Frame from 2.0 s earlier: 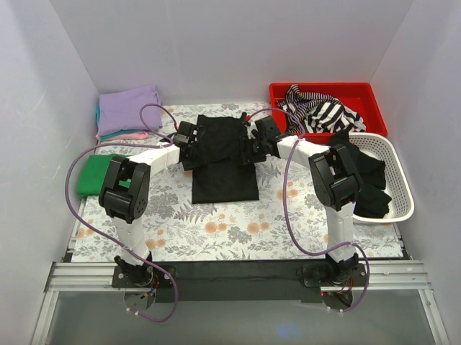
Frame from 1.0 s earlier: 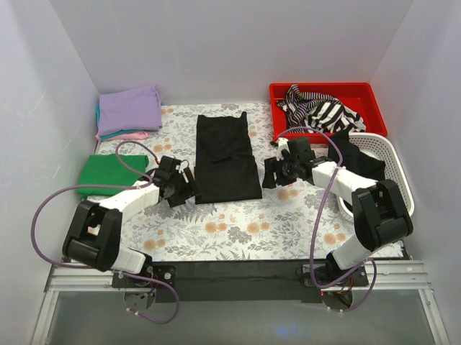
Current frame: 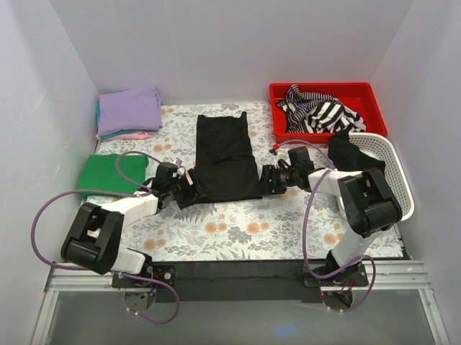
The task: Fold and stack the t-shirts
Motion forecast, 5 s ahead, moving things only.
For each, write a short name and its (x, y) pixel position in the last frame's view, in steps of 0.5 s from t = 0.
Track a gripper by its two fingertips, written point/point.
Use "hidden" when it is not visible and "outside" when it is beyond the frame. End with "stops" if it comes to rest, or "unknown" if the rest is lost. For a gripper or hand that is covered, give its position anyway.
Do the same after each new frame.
black t-shirt: (226, 160) (226, 160) (226, 164) (226, 176) (231, 187) (234, 188) (233, 179) (233, 171) (234, 162) (233, 149) (229, 144)
robot's left gripper: (199, 201)/(210, 194) (205, 200)/(213, 194) (207, 200)/(207, 200) (204, 218)/(204, 218) (205, 227)/(205, 227) (208, 202)/(208, 202) (210, 175)/(210, 175) (213, 164)/(213, 164) (210, 147)/(210, 147) (205, 140)/(209, 137) (200, 115)/(205, 112)
robot's right gripper: (252, 194)/(261, 193) (252, 197)/(254, 197) (252, 197)/(252, 197) (255, 212)/(255, 212) (261, 236)/(261, 236) (259, 198)/(259, 198) (261, 173)/(261, 173) (257, 163)/(257, 163) (257, 146)/(257, 146) (241, 123)/(256, 120) (245, 120)/(261, 116)

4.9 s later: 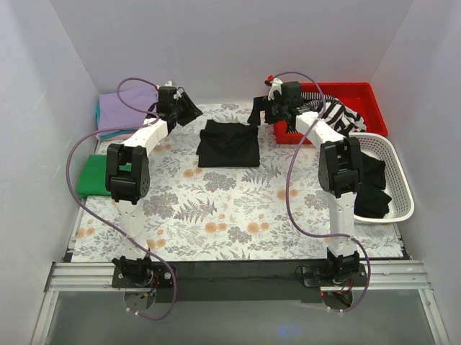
black t-shirt: (229, 144) (229, 144) (227, 139) (227, 149) (229, 178) (230, 209) (230, 214) (230, 214) (230, 214) (230, 214) (231, 208)
robot's left gripper: (197, 116)/(202, 113) (212, 136)/(215, 132) (215, 129)/(218, 126) (209, 132)/(212, 129) (204, 176)/(210, 173) (194, 173)/(201, 170) (199, 193)/(206, 190) (203, 196)/(209, 194) (202, 193)/(208, 191) (208, 189)/(208, 189) (216, 173)/(217, 173)
robot's right gripper: (248, 120)/(264, 117) (235, 132)/(248, 128) (233, 133)/(246, 130) (233, 135)/(247, 131) (234, 177)/(249, 170) (239, 206)/(257, 195) (246, 199)/(266, 189) (246, 198)/(267, 188) (244, 199)/(264, 189) (243, 201)/(262, 192) (242, 213)/(259, 203)

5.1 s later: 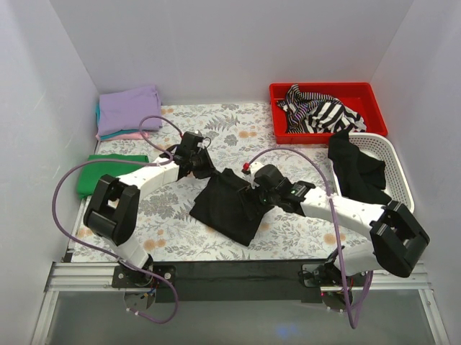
robot's left gripper: (217, 173)/(218, 173) (223, 164)/(225, 163) (224, 163)/(226, 162) (226, 164)/(226, 164) (218, 168)/(221, 167) (218, 171)/(221, 170) (221, 170)/(225, 168) (225, 170)/(225, 170) (227, 168)/(227, 168) (229, 164)/(229, 164) (222, 161)/(226, 160)
robot's right gripper: (243, 212)/(261, 202) (253, 194)/(273, 185) (253, 176)/(273, 168) (240, 164)/(258, 156) (239, 166)/(258, 158) (239, 166)/(258, 158) (238, 166)/(257, 158) (238, 166)/(256, 158) (235, 167)/(253, 159) (230, 170)/(247, 162) (243, 168)/(263, 159)

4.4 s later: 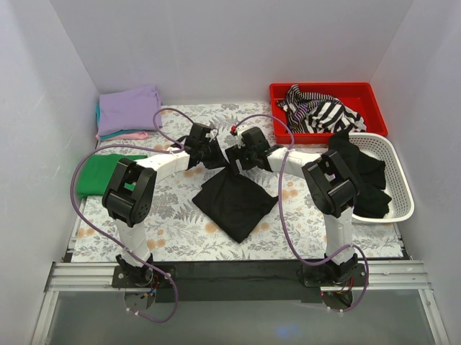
black t-shirt: (235, 202) (235, 202) (235, 202) (235, 202) (236, 202) (238, 199) (238, 195) (239, 190) stops
robot's left gripper: (229, 164)/(229, 164) (227, 163)/(229, 162) (224, 154)/(228, 153) (230, 175)/(233, 174) (234, 174)/(236, 173) (225, 178)/(228, 177) (215, 179)/(218, 178) (223, 172)/(226, 171) (224, 207)/(227, 206) (220, 215)/(223, 214) (215, 214)/(218, 213)
robot's right gripper: (231, 170)/(248, 161) (237, 171)/(256, 162) (248, 158)/(270, 150) (235, 207)/(253, 197) (241, 221)/(260, 213) (252, 207)/(274, 201) (252, 190)/(272, 179) (260, 190)/(282, 180) (260, 200)/(281, 190) (263, 205)/(284, 195) (268, 202)/(289, 193)

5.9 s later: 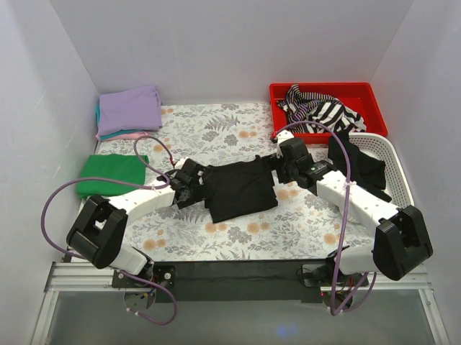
black t-shirt: (241, 189) (242, 189) (247, 188) (257, 179) (260, 166) (228, 121) (170, 101) (139, 102) (130, 106) stops
robot's left gripper: (191, 203)/(210, 195) (200, 194)/(217, 186) (223, 194)/(234, 187) (244, 182)/(244, 182) (247, 154)/(247, 154) (226, 103)/(226, 103) (162, 83)/(162, 83) (118, 82)/(118, 82) (101, 117)/(116, 111) (109, 59)/(130, 55) (195, 138)/(214, 137)
robot's right gripper: (267, 178)/(290, 170) (266, 178)/(288, 171) (269, 181)/(291, 174) (271, 185)/(293, 178) (274, 180)/(296, 175) (271, 181)/(293, 176) (264, 185)/(284, 179) (257, 186)/(276, 181) (254, 188)/(272, 182) (253, 187)/(271, 181) (257, 176)/(276, 170)

